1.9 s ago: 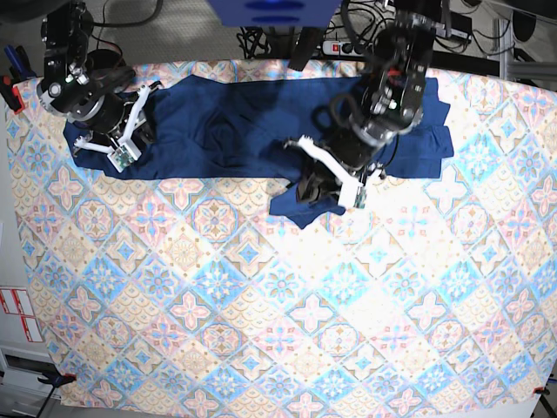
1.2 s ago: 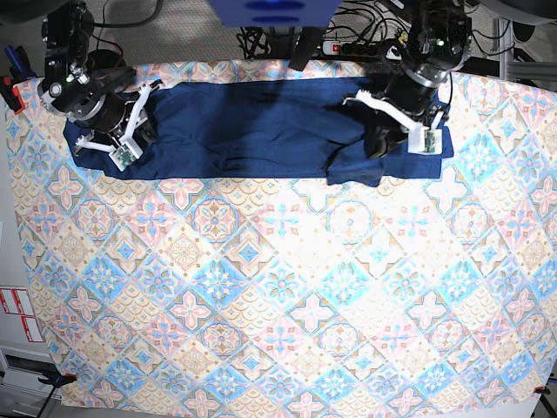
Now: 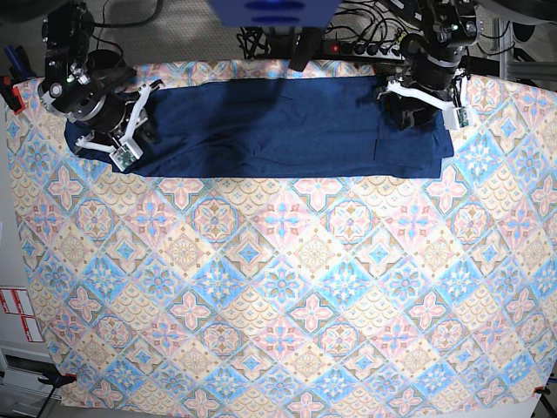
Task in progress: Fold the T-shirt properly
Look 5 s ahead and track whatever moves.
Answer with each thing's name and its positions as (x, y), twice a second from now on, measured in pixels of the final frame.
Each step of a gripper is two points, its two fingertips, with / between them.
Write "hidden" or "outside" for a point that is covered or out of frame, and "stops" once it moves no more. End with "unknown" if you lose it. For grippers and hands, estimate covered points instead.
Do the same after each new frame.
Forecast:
navy blue T-shirt: (264, 128) (264, 128) (264, 128) (264, 128) (263, 128) (267, 128) (315, 132) (286, 133) (262, 133) stops
robot's left gripper: (409, 116)/(392, 120) (467, 128)/(440, 133) (471, 134)/(444, 135) (464, 137)/(438, 139) (423, 129)/(397, 129) (429, 135)/(426, 135) (468, 141)/(465, 142) (394, 149)/(391, 149) (333, 146)/(330, 146) (337, 143)/(309, 137) (385, 134)/(355, 130)
robot's right gripper: (149, 129)/(141, 135) (149, 130)/(141, 136) (150, 130)/(141, 136) (149, 130)/(141, 136) (149, 130)/(141, 136) (148, 130)/(139, 136) (147, 131)/(138, 137) (136, 135)/(128, 141) (129, 138)/(120, 143) (118, 141)/(109, 146) (115, 143)/(106, 148)

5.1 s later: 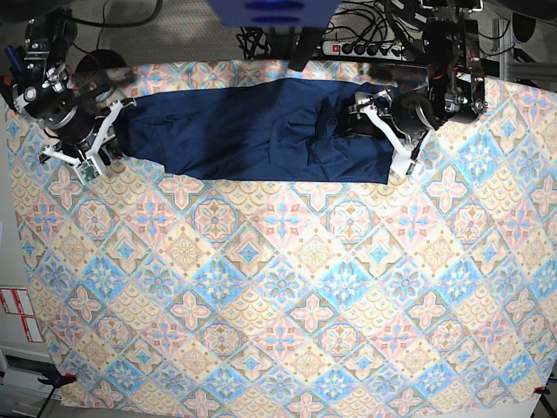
navy blue T-shirt: (259, 132) (259, 132) (259, 132) (259, 132) (259, 132) (259, 132) (259, 132) (259, 132) (269, 132) stops
robot's left gripper: (368, 128)/(338, 123) (298, 101)/(272, 87) (347, 134)/(318, 123) (324, 131)/(314, 131) (266, 137)/(256, 132) (352, 132)/(342, 129) stops
robot's right gripper: (115, 145)/(106, 150) (115, 145)/(106, 149) (114, 150)/(105, 154) (114, 150)/(105, 155) (113, 150)/(104, 154) (107, 139)/(86, 147) (125, 145)/(109, 146) (142, 127)/(126, 130) (182, 120)/(165, 126) (203, 111)/(189, 116) (172, 139)/(169, 139)

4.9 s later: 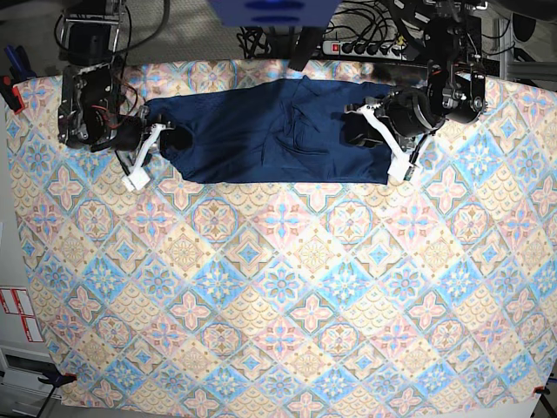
navy blue T-shirt: (275, 133) (255, 146) (264, 145) (279, 141) (294, 137) stops
robot's left gripper: (355, 134)/(345, 131) (349, 138)/(339, 136) (379, 143)/(369, 142) (394, 139)/(384, 139) (394, 140)/(384, 139) (394, 141)/(384, 140) (374, 145)/(364, 143) (378, 141)/(368, 140) (379, 146)/(369, 144) (356, 147)/(345, 144) (361, 160)/(350, 157)
robot's right gripper: (185, 130)/(182, 131) (159, 171)/(156, 171) (217, 160)/(214, 162) (287, 148)/(285, 151) (302, 147)/(299, 153) (319, 140)/(313, 157) (223, 174)/(214, 186) (249, 157)/(245, 163) (290, 130)/(288, 137) (271, 174)/(267, 183) (288, 106)/(287, 114)

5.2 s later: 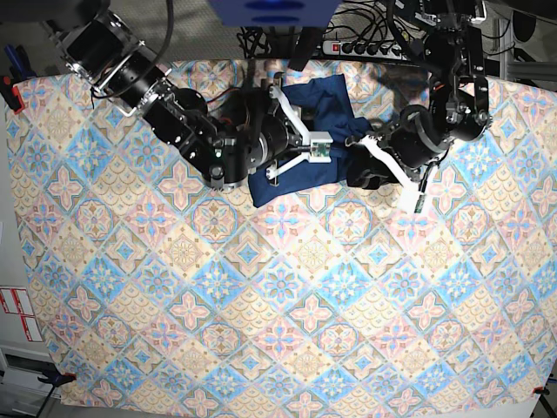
navy blue T-shirt: (296, 138) (295, 137) (295, 137) (295, 137) (295, 137) (296, 137) (300, 137) (300, 137) (299, 139) (293, 143) (290, 150)
robot's left gripper: (355, 177)/(344, 174) (312, 176)/(301, 171) (312, 120)/(304, 112) (343, 180)/(332, 175) (338, 127)/(329, 119) (351, 110)/(342, 101) (326, 93)/(317, 83) (321, 92)/(313, 84) (335, 108)/(327, 100) (338, 142)/(329, 134) (331, 150)/(323, 141)
robot's right gripper: (298, 109)/(297, 118) (268, 155)/(265, 164) (250, 167)/(246, 175) (251, 167)/(247, 175) (249, 166)/(245, 174) (251, 167)/(247, 175) (302, 147)/(300, 156) (294, 183)/(291, 191) (259, 179)/(256, 186) (196, 170)/(192, 178) (185, 190)/(180, 198)

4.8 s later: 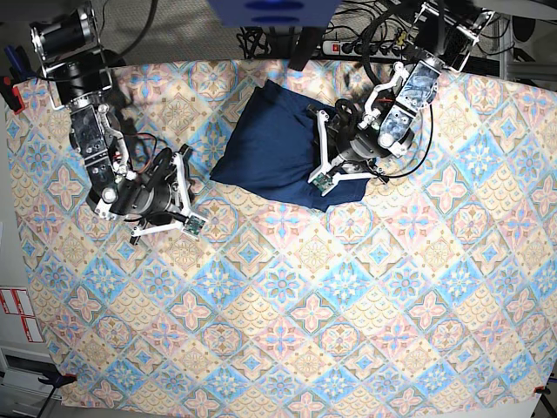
navy blue T-shirt: (290, 150) (291, 150) (291, 150) (291, 150) (295, 150) (298, 150) (299, 150) (299, 150) (299, 150) (289, 147) (286, 137)
robot's left gripper: (333, 153)/(325, 145) (357, 113)/(349, 104) (370, 134)/(362, 126) (368, 181)/(360, 174) (369, 151)/(360, 143) (393, 161)/(381, 158) (399, 138)/(381, 148) (374, 156)/(358, 165) (356, 159)/(342, 171) (324, 163)/(322, 163) (322, 131)/(321, 131)
robot's right gripper: (181, 190)/(176, 197) (183, 191)/(178, 198) (185, 191)/(180, 198) (193, 179)/(188, 187) (230, 163)/(226, 172) (228, 167)/(224, 175) (228, 167)/(223, 176) (228, 167)/(224, 176) (228, 167)/(224, 175) (228, 167)/(224, 176) (224, 172)/(219, 180)

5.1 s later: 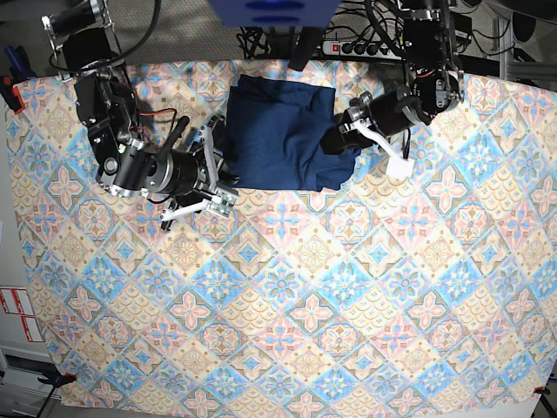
navy blue T-shirt: (285, 135) (280, 133) (290, 137) (288, 138) (285, 135) (285, 135) (285, 134) (286, 134) (285, 134) (282, 157) (279, 179)
robot's left gripper: (321, 145)/(320, 145) (304, 120)/(302, 120) (335, 139)/(334, 139) (317, 159)/(315, 159) (301, 134)/(300, 134) (322, 101)/(320, 101) (326, 97)/(301, 92) (339, 76)/(316, 76) (322, 95)/(302, 100) (310, 102)/(305, 103) (314, 180)/(309, 180)
robot's right gripper: (223, 172)/(219, 180) (224, 171)/(219, 180) (223, 172)/(218, 180) (211, 173)/(206, 182) (212, 175)/(207, 184) (212, 175)/(207, 183) (212, 174)/(207, 183) (212, 175)/(207, 184) (207, 180)/(202, 189) (203, 189)/(198, 198) (209, 187)/(204, 195)

